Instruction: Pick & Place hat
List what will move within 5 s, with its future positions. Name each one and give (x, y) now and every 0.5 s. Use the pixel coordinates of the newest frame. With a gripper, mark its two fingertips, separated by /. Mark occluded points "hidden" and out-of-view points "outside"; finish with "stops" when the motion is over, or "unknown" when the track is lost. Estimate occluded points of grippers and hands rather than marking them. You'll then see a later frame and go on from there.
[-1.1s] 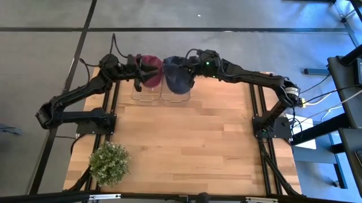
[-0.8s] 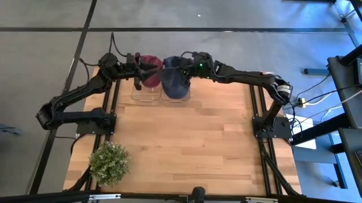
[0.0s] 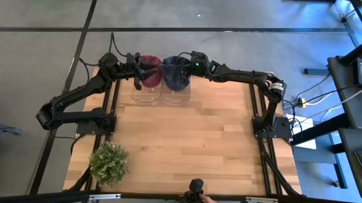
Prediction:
robot's left gripper: (157, 66)/(157, 70) (157, 66)/(157, 70) (144, 67)/(145, 72) (148, 83)/(149, 86) (144, 92)/(145, 95) (139, 93)/(141, 96) (140, 94)/(142, 97) (140, 94)/(142, 97) (140, 94)/(142, 97) (139, 92)/(141, 95) (138, 90)/(140, 93)
robot's right gripper: (178, 67)/(179, 66) (178, 66)/(180, 61) (190, 80)/(192, 73) (214, 93)/(215, 87) (221, 100)/(222, 94) (227, 100)/(228, 94) stops

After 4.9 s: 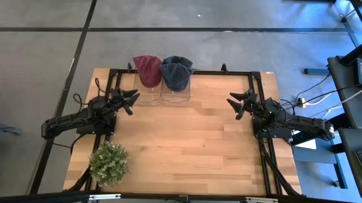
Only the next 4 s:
robot's left gripper: (138, 91)/(140, 94) (138, 91)/(140, 94) (140, 94)/(142, 98) (142, 97)/(143, 101) stops
robot's right gripper: (227, 99)/(230, 94) (229, 99)/(232, 94) (228, 103)/(230, 97) (226, 109)/(228, 102) stops

